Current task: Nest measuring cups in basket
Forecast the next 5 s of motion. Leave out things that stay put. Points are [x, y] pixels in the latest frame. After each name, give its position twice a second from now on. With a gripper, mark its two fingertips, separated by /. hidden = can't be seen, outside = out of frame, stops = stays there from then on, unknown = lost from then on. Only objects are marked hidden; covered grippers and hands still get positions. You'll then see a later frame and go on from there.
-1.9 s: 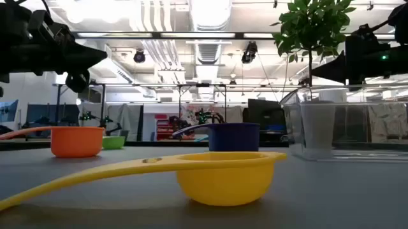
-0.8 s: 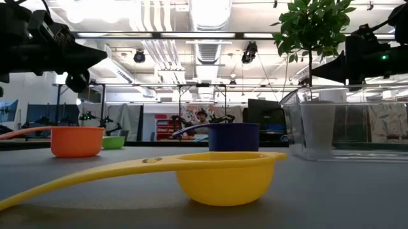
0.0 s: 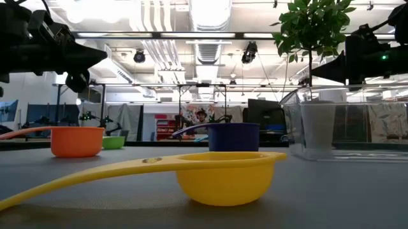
robot's left gripper: [106, 57]/[106, 57] [106, 57]/[106, 57] [106, 57]/[106, 57] [106, 57]/[106, 57] [107, 56]/[107, 56] [105, 48]/[105, 48] [105, 49]/[105, 49] [135, 55]/[135, 55] [113, 53]/[113, 53] [63, 100]/[68, 95] [45, 126]/[58, 122]

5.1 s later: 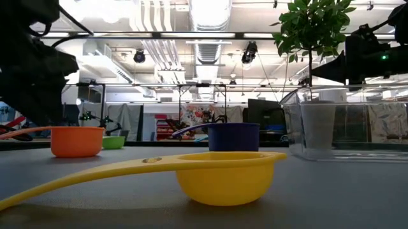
orange measuring cup: [70, 141] [63, 138] [79, 123] [158, 75] [209, 81] [226, 99] [230, 113] [227, 121] [226, 128] [224, 135] [224, 135]
robot's left gripper: [44, 128]/[58, 125] [45, 138]/[56, 138] [85, 113]/[86, 113] [160, 65]/[160, 65] [219, 81]/[219, 81] [227, 97]/[227, 97] [221, 112]/[221, 111] [212, 117]/[215, 115] [227, 80]/[235, 74] [175, 28]/[179, 21] outside

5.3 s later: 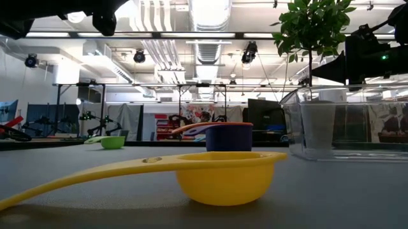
robot's left gripper: outside outside outside outside [143, 13]/[143, 9] [144, 25]/[144, 21] [142, 13]/[141, 9] [144, 18]/[143, 14] [145, 23]/[145, 20] [146, 28]/[145, 24] [145, 31]/[145, 27]
robot's right gripper: [314, 81]/[314, 82] [314, 81]/[314, 81] [313, 69]/[313, 70] [317, 31]/[317, 31] [306, 17]/[306, 18] [277, 12]/[277, 13] [325, 47]/[324, 48] outside outside outside outside

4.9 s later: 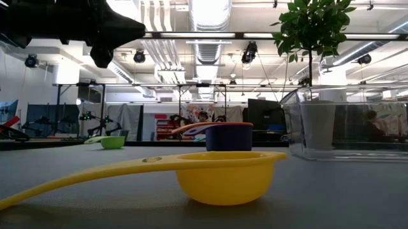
red measuring cup: hidden hidden hidden hidden [371, 46] [245, 75] [233, 102] [225, 118] stops
robot's left gripper: [145, 32]/[145, 28] [145, 32]/[145, 28] [145, 32]/[145, 28] [145, 34]/[145, 30] [145, 34]/[145, 30] [144, 40]/[144, 36] [144, 41]/[143, 37] [143, 46]/[143, 42] [145, 53]/[145, 50] [157, 59]/[157, 56] [215, 52]/[216, 49]
robot's right gripper: outside outside outside outside [341, 28]/[341, 28] [242, 69]/[242, 69] [224, 103]/[224, 103] [220, 104]/[218, 104] [229, 52]/[226, 55] outside outside

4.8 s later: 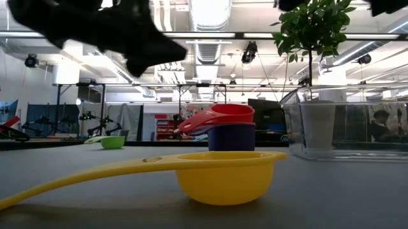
red measuring cup: [225, 119] [225, 119] [225, 120] [226, 129] stops
teal measuring cup: [221, 141] [221, 141] [221, 141] [221, 141] [221, 141] [221, 141] [221, 141] [221, 141] [221, 141] [221, 141] [219, 127]
robot's left gripper: [188, 56]/[189, 53] [234, 71]/[236, 69] [235, 106]/[237, 105] [233, 112]/[235, 111] [231, 112]/[234, 111] [217, 94]/[219, 93] [194, 112]/[199, 109] [195, 118]/[205, 114] [200, 140]/[211, 141] [200, 142]/[210, 144] [199, 142]/[203, 143]

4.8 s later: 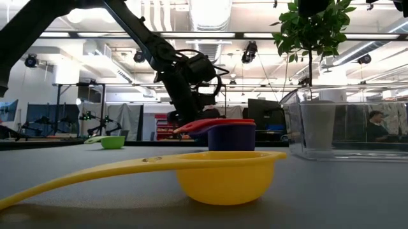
teal measuring cup: [221, 141] [216, 107] [212, 81] [212, 93] [226, 106] [226, 127] stops
robot's left gripper: [202, 143]/[206, 144] [191, 120]/[195, 120] [176, 86]/[180, 83] [176, 107]/[183, 105] [190, 109]/[198, 108] [180, 110]/[188, 110] [108, 64]/[105, 57] outside outside outside [85, 88]/[86, 88]

